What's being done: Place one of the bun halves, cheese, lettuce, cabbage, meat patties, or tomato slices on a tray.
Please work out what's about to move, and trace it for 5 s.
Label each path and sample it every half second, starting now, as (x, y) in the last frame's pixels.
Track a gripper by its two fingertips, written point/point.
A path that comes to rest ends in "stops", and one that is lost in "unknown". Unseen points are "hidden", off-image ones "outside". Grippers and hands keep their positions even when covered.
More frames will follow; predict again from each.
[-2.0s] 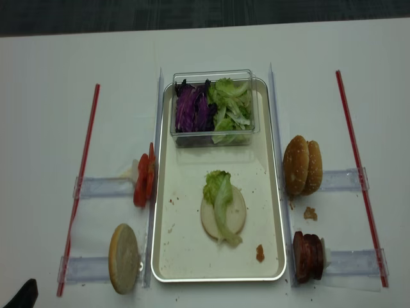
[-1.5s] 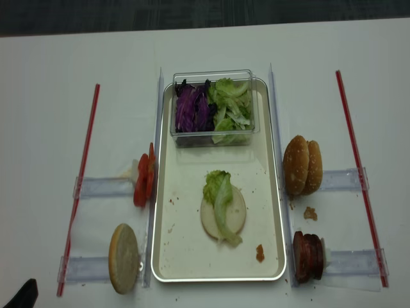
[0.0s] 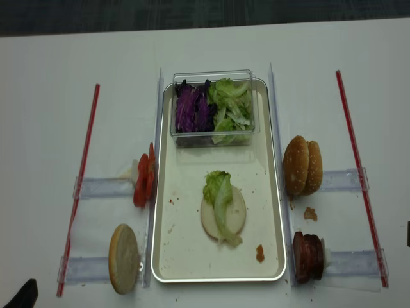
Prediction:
right gripper: outside outside outside (332, 258)/(362, 259) (297, 253)/(325, 254) (290, 248)/(313, 250) (288, 247)/(308, 248) (290, 251)/(307, 252) (291, 253)/(306, 254) (291, 253)/(306, 254) (294, 254)/(304, 255)

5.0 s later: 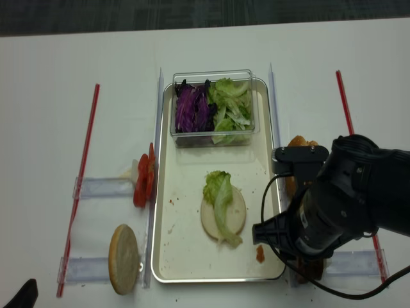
reddish meat patty slice: (300, 257) (300, 257) (296, 250) (290, 241) (285, 232) (252, 228) (229, 216) (219, 208) (217, 206) stops
right gripper: (294, 254)/(304, 255) (296, 255)/(304, 255) (292, 247)/(300, 248) (287, 238)/(295, 238) (282, 228)/(290, 229) (249, 223)/(257, 224) (226, 212)/(233, 215) (219, 204)/(224, 208) (216, 202)/(222, 206) (214, 200)/(219, 204) (213, 199)/(222, 203)

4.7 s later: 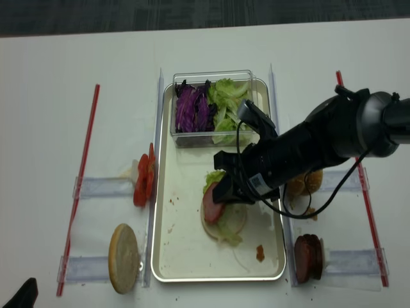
right gripper: (213, 199)/(218, 203) (213, 199)/(223, 204) (213, 198)/(229, 204) (221, 192)/(238, 197) (229, 173)/(249, 174) (248, 139)/(271, 137) (268, 105)/(295, 100) (317, 78)/(346, 77) (361, 64)/(391, 64) outside outside

